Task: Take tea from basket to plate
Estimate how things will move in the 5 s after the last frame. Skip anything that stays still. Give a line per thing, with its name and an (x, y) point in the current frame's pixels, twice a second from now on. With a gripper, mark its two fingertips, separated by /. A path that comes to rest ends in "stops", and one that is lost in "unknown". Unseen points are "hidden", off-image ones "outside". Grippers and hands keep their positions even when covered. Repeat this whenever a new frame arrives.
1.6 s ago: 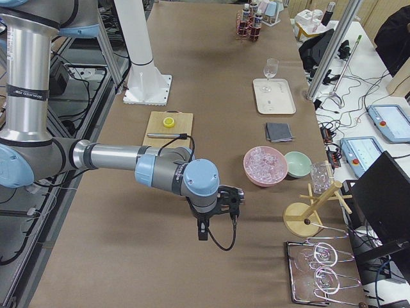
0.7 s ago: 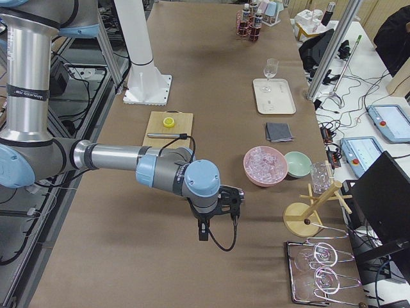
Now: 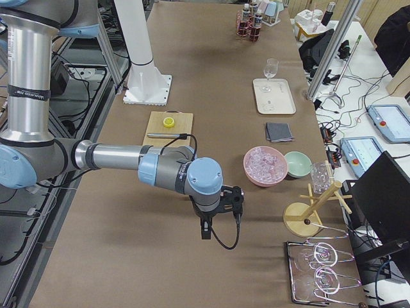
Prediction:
tea bottle with white cap: (256, 26) (256, 26) (256, 26) (256, 26) (256, 26) (258, 27) (261, 27) (263, 28) (256, 39) (248, 50) (247, 56)
copper wire basket: (249, 24) (249, 24) (249, 24) (249, 24) (248, 25) (248, 25) (251, 25) (254, 24) (248, 35) (241, 45) (238, 53)
tea bottle with white cap: (244, 21) (244, 21) (244, 21) (244, 21) (244, 20) (245, 20) (248, 20) (250, 20) (244, 30) (237, 40) (233, 49)
tea bottle with white cap: (252, 17) (252, 17) (252, 17) (252, 17) (252, 17) (253, 17) (257, 16) (261, 16) (257, 27) (253, 37) (249, 44)
robot's left gripper: outside outside outside outside outside outside outside outside (257, 5)/(260, 6) (249, 14)/(253, 14) (243, 19)/(247, 19)
robot's right gripper: (207, 207)/(207, 233) (210, 205)/(210, 231) (210, 205)/(211, 231) (210, 205)/(211, 231) (210, 205)/(210, 231) (210, 205)/(210, 231) (210, 205)/(210, 231) (210, 202)/(211, 228) (216, 177)/(220, 201) (220, 156)/(230, 177) (226, 148)/(238, 166)

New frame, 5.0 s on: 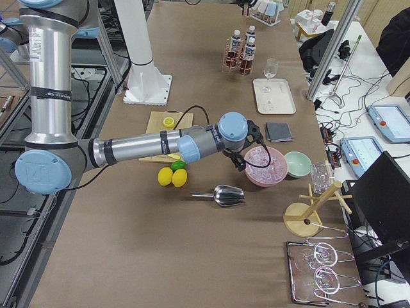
tea bottle with white cap: (247, 56) (240, 67) (236, 74) (231, 80) (227, 86) (225, 88) stops
copper wire basket: (238, 53) (231, 63) (226, 70) (222, 75) (218, 81) (216, 84) stops
tea bottle with white cap: (233, 49) (225, 58) (220, 64) (216, 70) (212, 76) (210, 79) stops
tea bottle with white cap: (249, 44) (240, 51) (235, 57) (231, 62) (227, 68) (225, 71) stops
robot's left gripper: (243, 19)/(247, 19) (236, 28)/(240, 28) (230, 37)/(234, 37) (222, 45)/(226, 45) (220, 48)/(224, 48) stops
robot's right gripper: (226, 148)/(238, 166) (234, 139)/(247, 154) (238, 120)/(251, 133) (240, 114)/(253, 126) (239, 112)/(253, 123) (243, 96)/(256, 107) (244, 85)/(258, 96) (234, 75)/(246, 85) (231, 72)/(243, 82) (229, 67)/(242, 77) (225, 67)/(238, 76)

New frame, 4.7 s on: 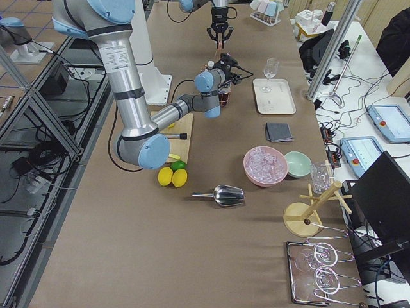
tea bottle with white cap: (224, 89) (224, 89) (223, 89) (223, 89) (223, 89) (223, 89) (222, 86) (221, 82) (220, 77) (220, 75) (220, 74)
robot's right gripper: (227, 67)/(240, 76) (224, 67)/(237, 76) (222, 69)/(235, 77) (222, 70)/(235, 78) (223, 71)/(234, 78) (224, 71)/(233, 77) (227, 73)/(231, 76) (225, 69)/(230, 72) (223, 63)/(228, 67) (221, 59)/(226, 63) (221, 58)/(226, 61)

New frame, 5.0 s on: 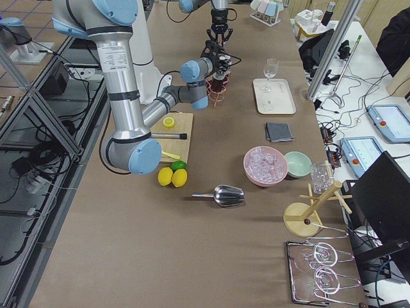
tea bottle with white cap: (220, 74) (225, 72) (234, 76) (249, 86) (266, 90) (275, 85) (282, 80) (278, 84) (277, 88) (275, 91) (275, 92)
copper wire basket: (215, 84) (216, 84) (217, 84) (217, 82) (220, 77) (228, 63) (237, 49) (247, 42) (241, 34) (235, 26) (236, 22)
tea bottle with white cap: hidden hidden hidden (211, 77) (215, 72) (224, 58) (233, 44) (242, 35) (238, 28) (233, 20) (234, 15)
tea bottle with white cap: (224, 71) hidden hidden hidden (231, 67) (239, 55) (249, 42) (260, 31) (255, 26) (251, 21) (251, 16)
robot's left gripper: (218, 51)/(222, 51) (218, 51)/(222, 51) (218, 51)/(222, 51) (219, 51)/(223, 50) (228, 43)/(232, 42) (237, 30)/(241, 30) (247, 15)/(250, 15) (250, 5)/(254, 6) outside outside outside
robot's right gripper: (221, 58)/(226, 61) (226, 53)/(231, 56) (236, 56)/(241, 58) (249, 69)/(255, 72) (269, 71)/(275, 74) (284, 67)/(290, 70) (286, 62)/(291, 65) (282, 69)/(287, 72) (279, 74)/(283, 77) (279, 75)/(283, 78) (277, 73)/(285, 79)

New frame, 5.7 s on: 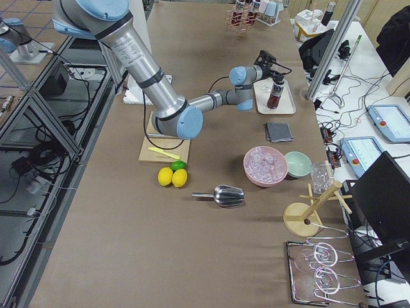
copper wire basket: (240, 17) (244, 16) (248, 15) (251, 18) (254, 22) (257, 24) stops
tea bottle with white cap: (238, 10) (241, 10) (245, 9) (248, 12) (250, 16) (252, 19) (252, 20) stops
tea bottle with white cap: (253, 10) (256, 9) (258, 8) (261, 12) (263, 15) (265, 19) stops
robot's right gripper: (273, 66)/(284, 75) (273, 60)/(285, 69) (260, 87)/(270, 100) (242, 118)/(247, 135) (234, 153)/(234, 173) (218, 181)/(216, 203) (213, 197)/(209, 220) stops

